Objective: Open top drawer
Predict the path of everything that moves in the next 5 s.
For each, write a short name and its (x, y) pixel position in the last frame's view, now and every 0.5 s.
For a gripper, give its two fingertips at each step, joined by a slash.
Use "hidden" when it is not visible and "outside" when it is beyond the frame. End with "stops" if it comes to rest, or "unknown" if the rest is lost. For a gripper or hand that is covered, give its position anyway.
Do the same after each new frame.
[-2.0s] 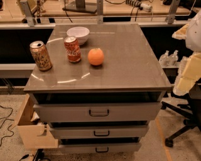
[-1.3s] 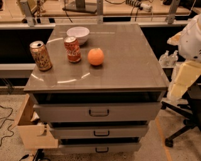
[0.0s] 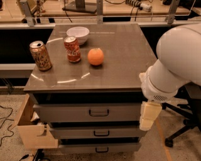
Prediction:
robot gripper with yellow fingers: (140, 75)/(144, 129) (134, 86)/(140, 142) (121, 95)/(128, 151) (117, 96)/(125, 151) (113, 101)/(120, 153) (107, 104)/(114, 154) (103, 105)/(109, 155) (101, 107)/(107, 156) (99, 109)/(105, 157) (98, 110)/(103, 157) (97, 111)/(100, 154)

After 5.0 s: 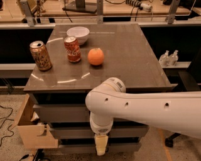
gray drawer with black handle: (98, 111) (98, 114) (98, 116) (98, 117) (98, 119) (98, 120) stops
robot gripper with yellow fingers: (97, 111)/(100, 154) (97, 122)/(99, 142) (98, 127)/(98, 135) (98, 129)/(98, 134) (98, 133)/(99, 138) (99, 137)/(100, 142) (100, 141)/(100, 145) (100, 139)/(101, 144) (101, 138)/(102, 143) (107, 129)/(108, 133) (116, 113)/(117, 118)

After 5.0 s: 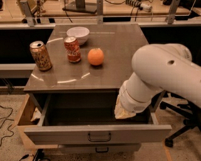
gray drawer with black handle: (98, 120) (98, 120) (98, 120) (98, 120) (98, 120) (98, 121) (98, 123) (98, 125) (98, 128) (99, 135) (99, 141)
robot gripper with yellow fingers: (116, 113)/(117, 118) (117, 110)/(118, 114) (116, 111)/(117, 116) (114, 116)/(116, 121) (114, 120)/(115, 125) (115, 123)/(116, 127) (116, 125)/(117, 130) (117, 128)/(118, 132) (118, 132)/(119, 136) (118, 144)/(120, 148) (119, 156)/(120, 160)

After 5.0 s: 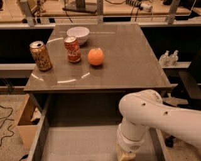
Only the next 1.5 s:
robot gripper with yellow fingers: (119, 156)/(120, 160) (117, 156)/(120, 160) (116, 148)/(123, 160) (114, 138)/(128, 160)

